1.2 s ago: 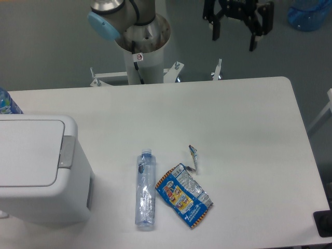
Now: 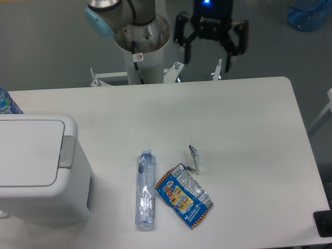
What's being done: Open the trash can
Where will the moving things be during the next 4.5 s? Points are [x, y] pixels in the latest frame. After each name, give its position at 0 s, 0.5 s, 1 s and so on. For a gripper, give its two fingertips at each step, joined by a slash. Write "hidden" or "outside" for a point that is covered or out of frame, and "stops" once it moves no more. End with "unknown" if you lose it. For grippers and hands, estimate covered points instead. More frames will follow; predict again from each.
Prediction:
gripper: [227, 71]/[189, 64] [186, 97]/[148, 89] [146, 138]/[105, 130] [131, 148]/[90, 139] [117, 156]/[77, 145] [111, 159]/[71, 148] [111, 161]/[72, 150] [111, 162]/[72, 151] [111, 161]/[71, 150] [171, 153]/[128, 149]

